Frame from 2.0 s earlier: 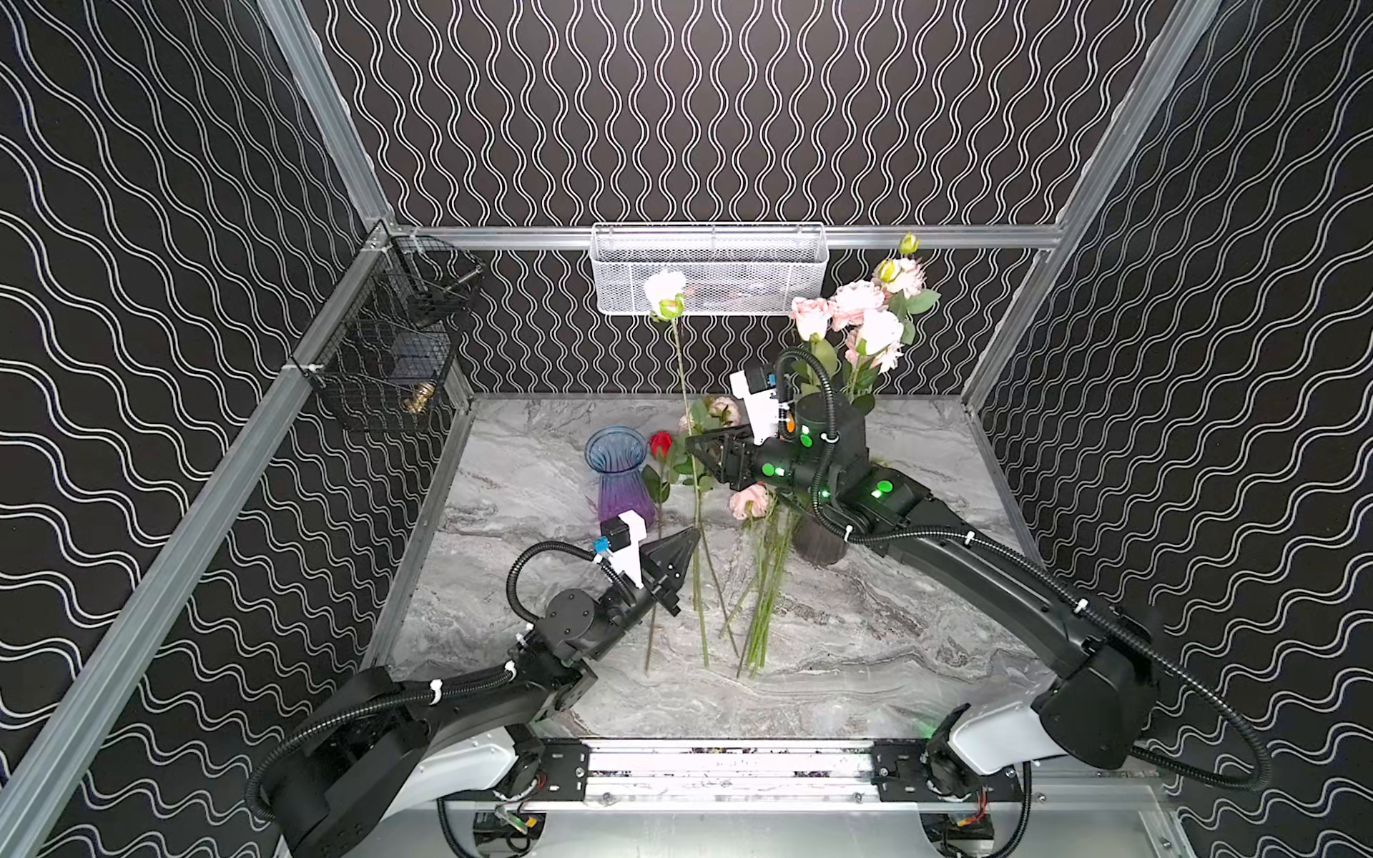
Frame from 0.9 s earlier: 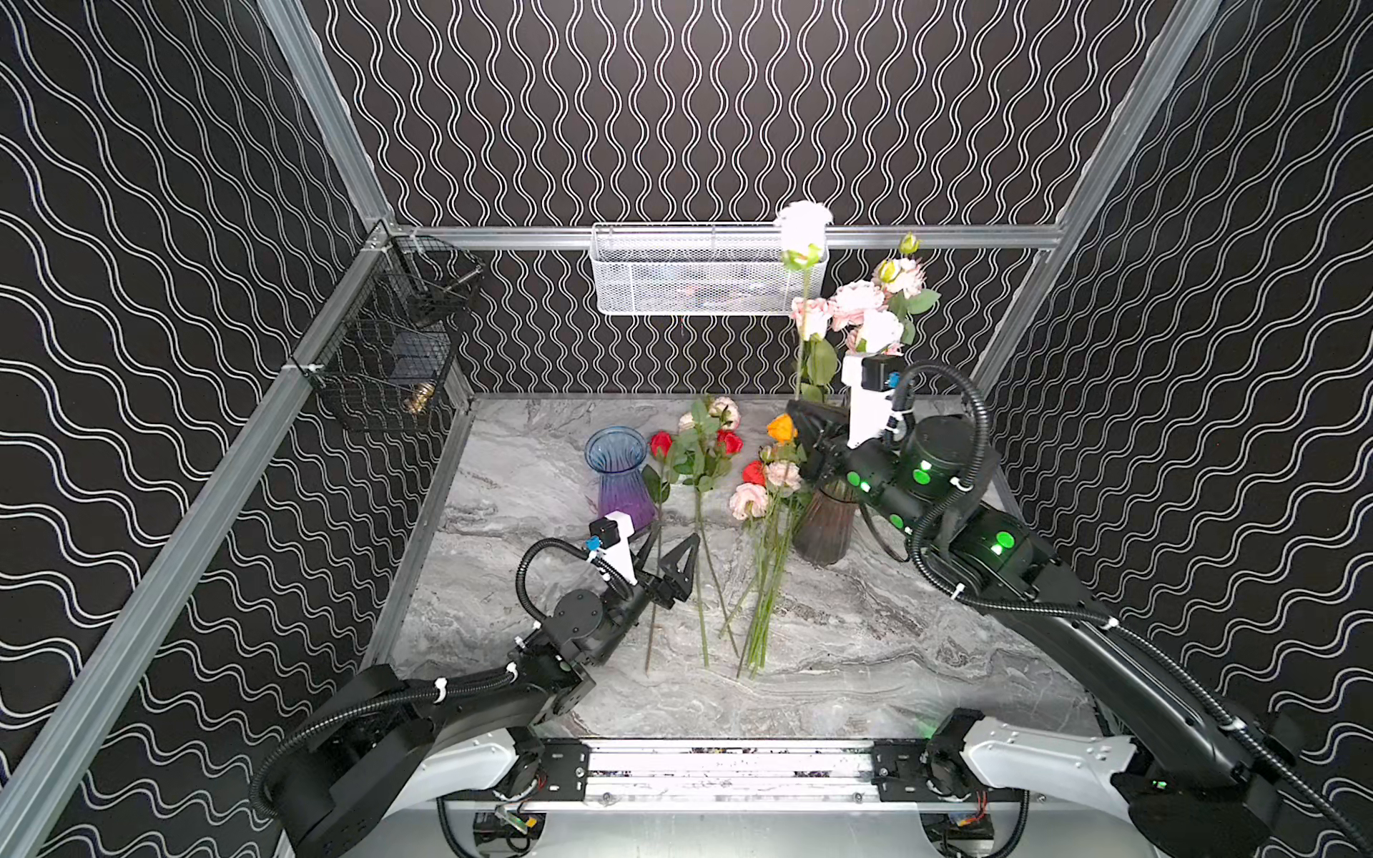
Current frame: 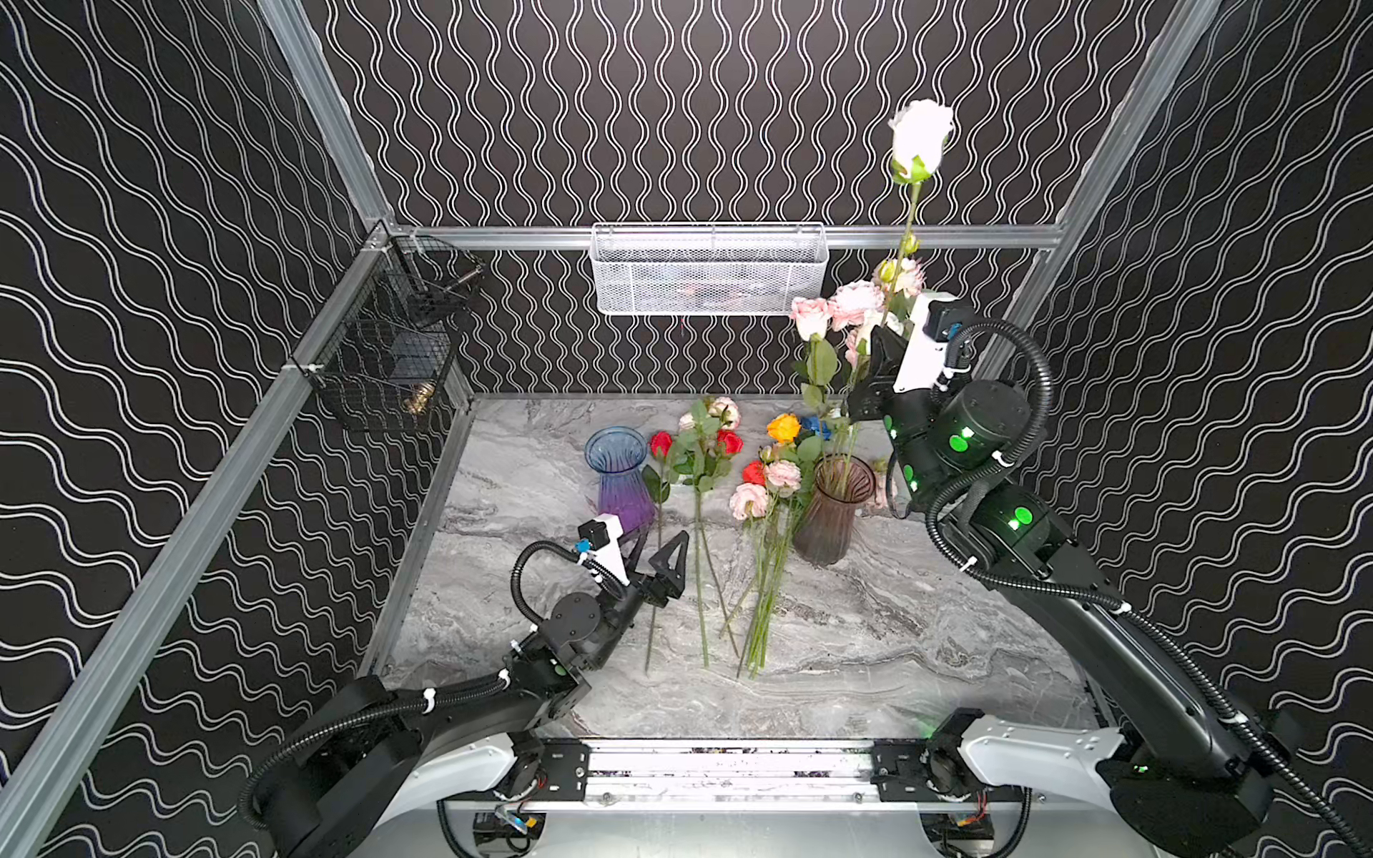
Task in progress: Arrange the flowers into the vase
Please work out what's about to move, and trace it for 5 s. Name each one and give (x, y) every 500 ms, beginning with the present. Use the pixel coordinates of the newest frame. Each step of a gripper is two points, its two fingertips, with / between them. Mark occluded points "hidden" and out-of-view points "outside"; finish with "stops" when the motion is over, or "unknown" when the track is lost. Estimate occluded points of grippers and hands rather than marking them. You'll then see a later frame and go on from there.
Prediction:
white rose: (892, 302) (871, 350) (854, 429) (837, 435) stops
large orange-red rose: (704, 530) (704, 530) (704, 530) (704, 530) (704, 530) (703, 530) (702, 530) (712, 525) (711, 496) (703, 454) (700, 434)
robot's left gripper: (648, 527)/(684, 534) (648, 528)/(684, 534) (653, 530)/(689, 535) (682, 516)/(721, 518) (688, 539)/(710, 539) (704, 530)/(715, 530) (700, 534)/(712, 534) (706, 527)/(707, 527) (695, 504)/(696, 504) (679, 495)/(679, 495) (687, 486)/(688, 486)
robot's right gripper: (879, 330)/(881, 330) (866, 372)/(867, 372) (850, 393)/(883, 393) (854, 393)/(894, 391) (850, 413)/(878, 410) (847, 413)/(873, 411) (845, 413)/(872, 411) (848, 413)/(874, 411) (823, 417)/(848, 413) (721, 459)/(745, 444) (676, 467)/(691, 458)

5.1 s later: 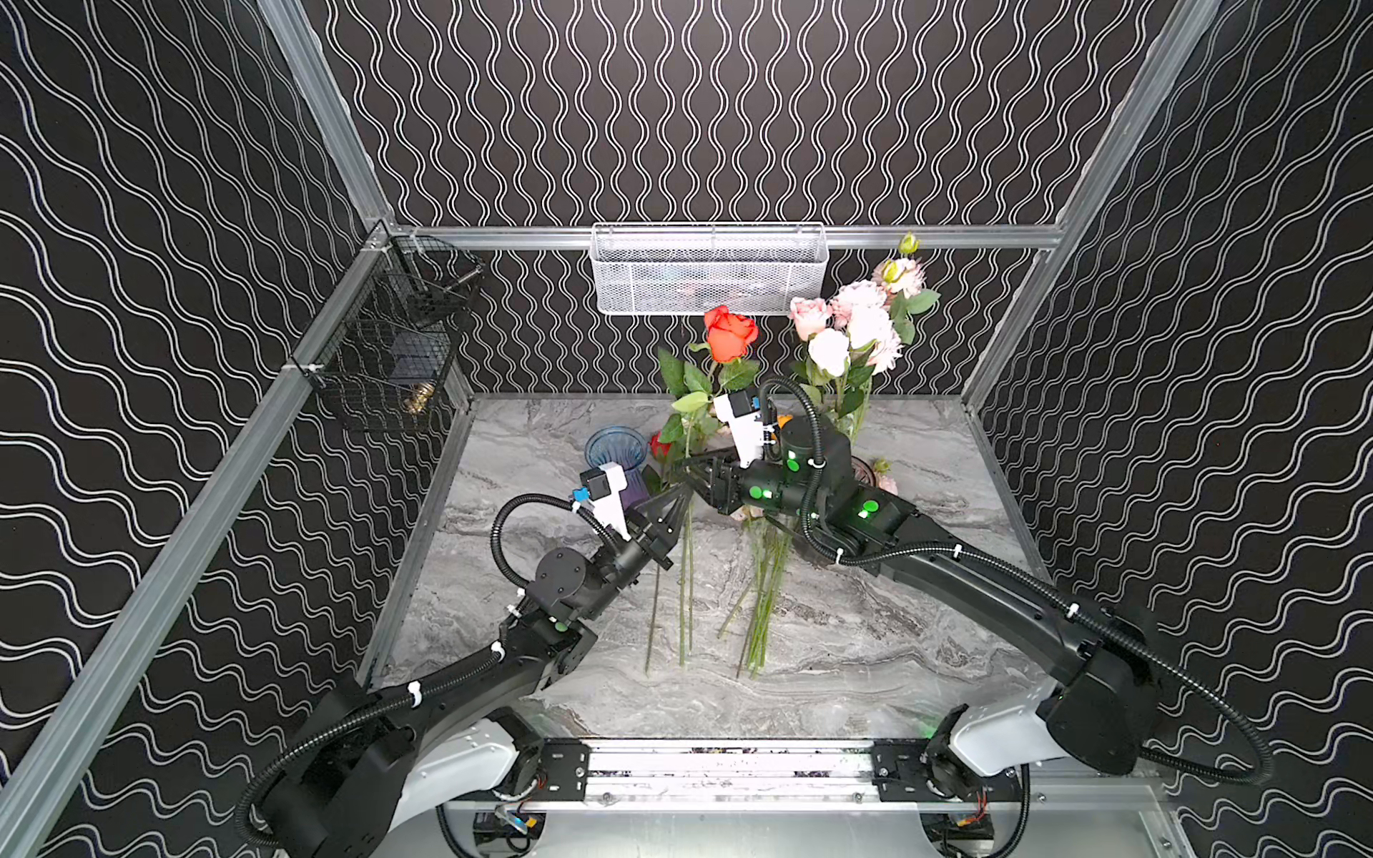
large orange-red rose: (699, 431) (751, 410) (931, 373) (952, 320) (871, 369) (843, 433) (837, 446) stops
robot's left gripper: (688, 487)/(689, 487) (668, 492)/(689, 500) (662, 500)/(684, 503) (659, 498)/(682, 502) (660, 503)/(683, 506) (675, 509)/(698, 511) (702, 513)/(724, 512) (701, 517)/(728, 514) (680, 531)/(705, 532) (686, 527)/(694, 527) (688, 526)/(690, 526)
robot's right gripper: (675, 465)/(683, 461) (720, 441)/(720, 440) (910, 359)/(912, 359) (948, 318)/(950, 319) (880, 375)/(882, 375) (855, 407)/(903, 407) (855, 435)/(907, 436) (875, 447)/(922, 448) (866, 469)/(893, 469) (854, 470)/(880, 469) (857, 468)/(880, 467)

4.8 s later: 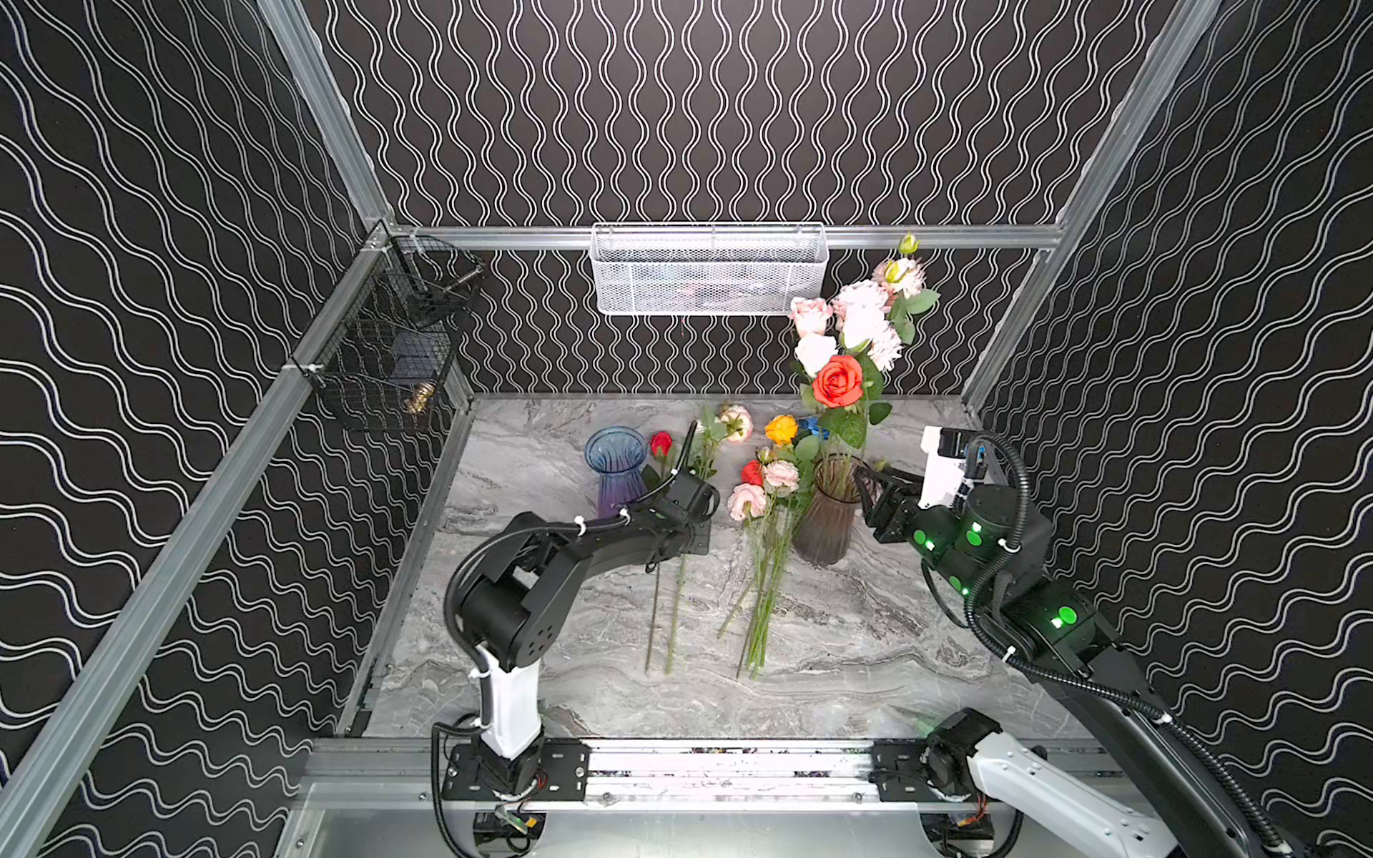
long pale pink peony spray: (693, 519) (693, 489) (693, 429) (695, 399) (701, 394) (735, 385) (914, 309) (1008, 245) (1005, 229) (942, 277) (896, 340)
robot's left gripper: (689, 530)/(690, 530) (689, 514)/(690, 514) (692, 503)/(693, 503) (701, 492)/(702, 493) (703, 495)/(704, 496) (689, 493)/(711, 508) (675, 500)/(701, 512) stops
robot's right gripper: (858, 469)/(883, 468) (849, 467)/(871, 463) (787, 464)/(811, 450) (705, 467)/(727, 451) (693, 460)/(695, 458) (715, 457)/(716, 456) (861, 413)/(863, 412) (940, 346)/(943, 345) (958, 308)/(960, 308) (904, 348)/(906, 348) (859, 414)/(861, 414)

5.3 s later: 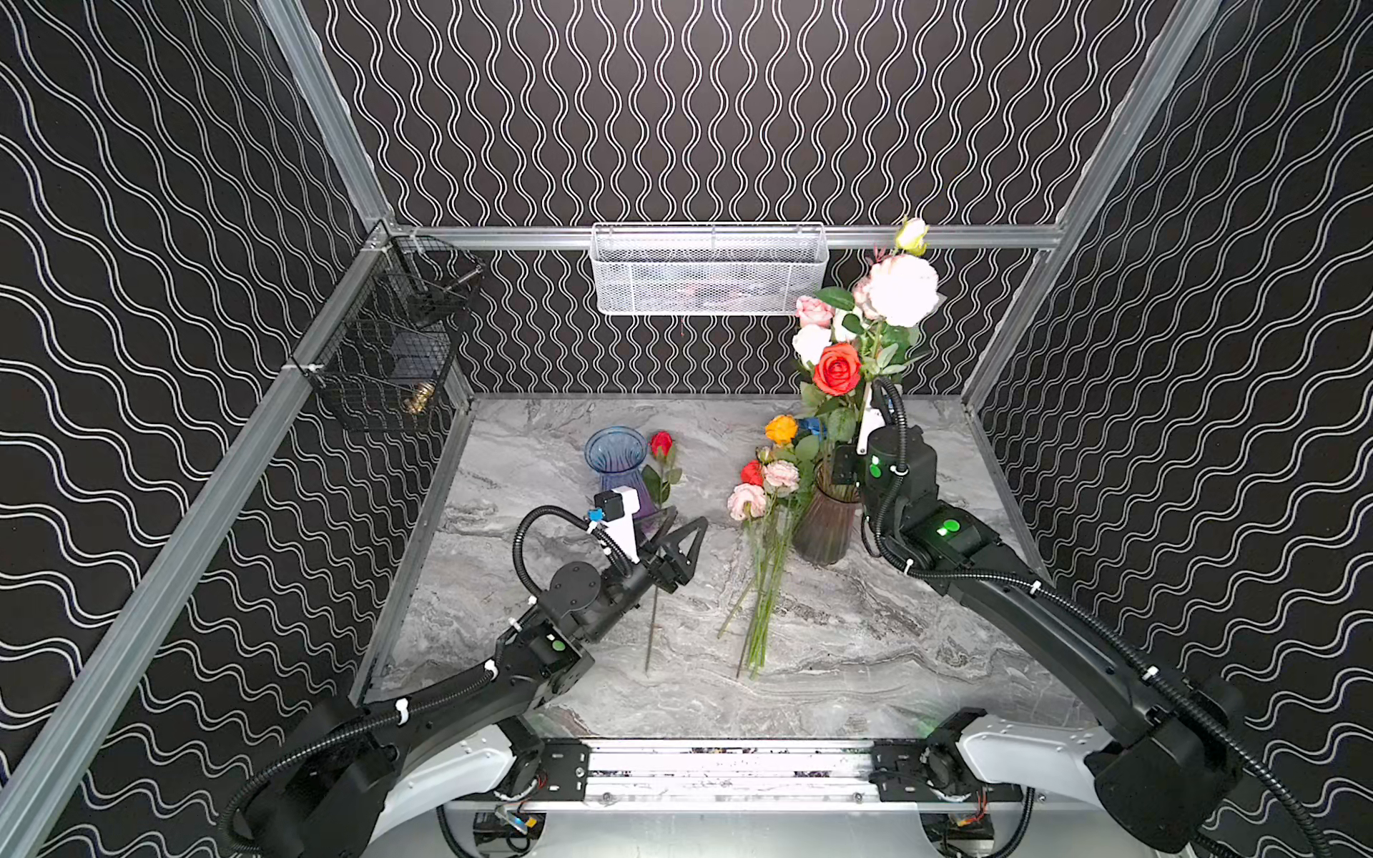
short two-bloom pink flower spray: (764, 551) (764, 551) (764, 551) (764, 551) (764, 551) (764, 551) (759, 545) (750, 533) (725, 493) (704, 463) (686, 524)
robot's left gripper: (676, 510)/(704, 520) (679, 512)/(706, 521) (686, 508)/(713, 515) (679, 538)/(711, 540) (743, 541)/(764, 545) (759, 526)/(771, 529) (759, 526)/(759, 526) (754, 509)/(754, 509) (725, 480)/(726, 480) (700, 442)/(701, 442) (684, 520)/(685, 521)
robot's right gripper: (857, 424)/(859, 424) (848, 424)/(885, 425) (855, 427)/(900, 428) (854, 463)/(889, 461) (844, 465)/(876, 464) (840, 469)/(871, 467) (841, 469)/(871, 468) (842, 469)/(872, 467) (839, 470)/(868, 468) (843, 468)/(871, 466) (817, 484)/(843, 479)

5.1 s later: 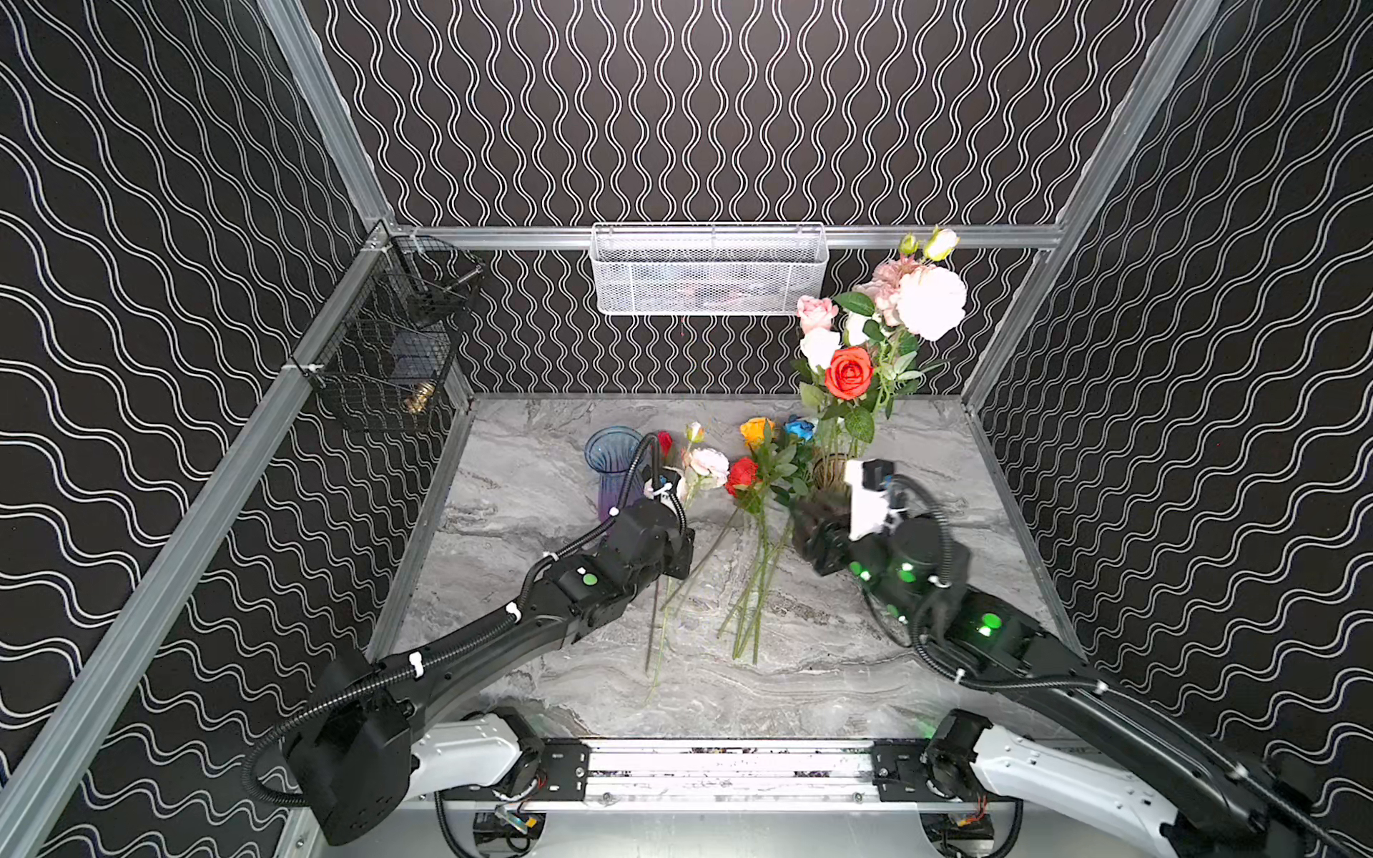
short two-bloom pink flower spray: (682, 536) (676, 536) (674, 534) (665, 522) (658, 475) (649, 400) (625, 371) (605, 360) (601, 414) stops
robot's left gripper: (682, 525)/(683, 525) (679, 520)/(680, 520) (678, 518)/(679, 518) (674, 502)/(675, 502) (657, 473)/(658, 473) (655, 358)/(657, 359) (612, 258)/(613, 258) (602, 365)/(603, 365) (576, 380)/(614, 378) (602, 400)/(649, 402) (622, 497)/(663, 505)
robot's right gripper: (791, 503)/(817, 496) (734, 547)/(754, 539) (693, 559)/(710, 552) (709, 580)/(723, 573) (714, 564)/(734, 554) (719, 539)/(742, 528) (724, 535)/(748, 523) stops

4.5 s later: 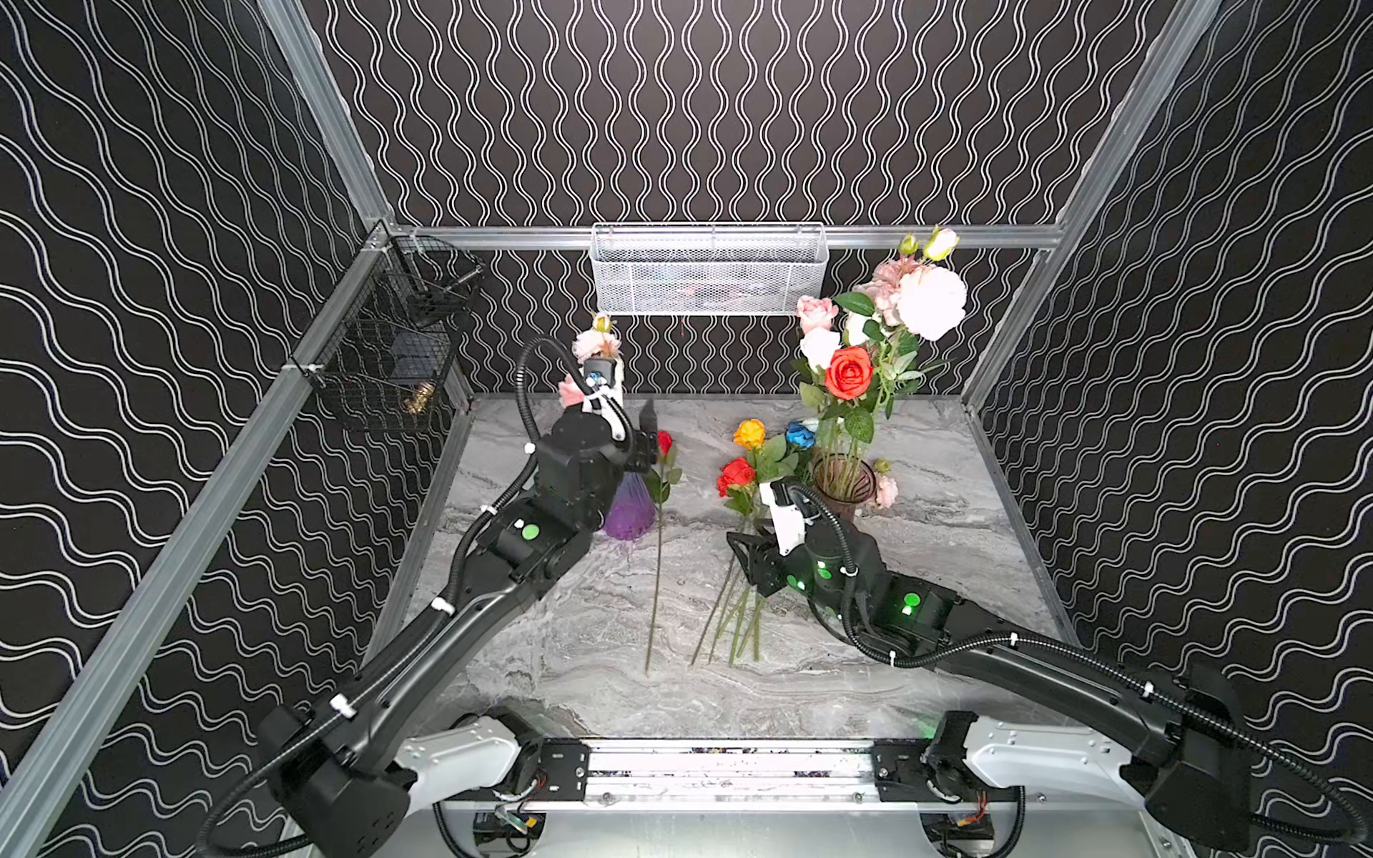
small red rosebud: (659, 538) (659, 538) (659, 538) (659, 538) (659, 538) (674, 541) (672, 534) (676, 493) (693, 438) (696, 421) (708, 410)
robot's left gripper: (602, 399)/(648, 402) (622, 497)/(663, 505) (628, 522)/(666, 530) (634, 611)/(664, 618) (638, 658)/(657, 662) (658, 649)/(659, 649) (650, 637)/(651, 637) (662, 609)/(662, 609) (676, 582)/(677, 582) (682, 578)/(682, 578) (656, 560)/(695, 574)
robot's right gripper: (730, 534)/(754, 522) (732, 532)/(757, 520) (731, 527)/(756, 515) (727, 534)/(752, 522) (727, 539)/(752, 528) (731, 539)/(756, 528) (731, 537)/(756, 526) (706, 528)/(739, 517) (679, 524)/(704, 518) (677, 516)/(678, 516) (690, 515)/(691, 515)

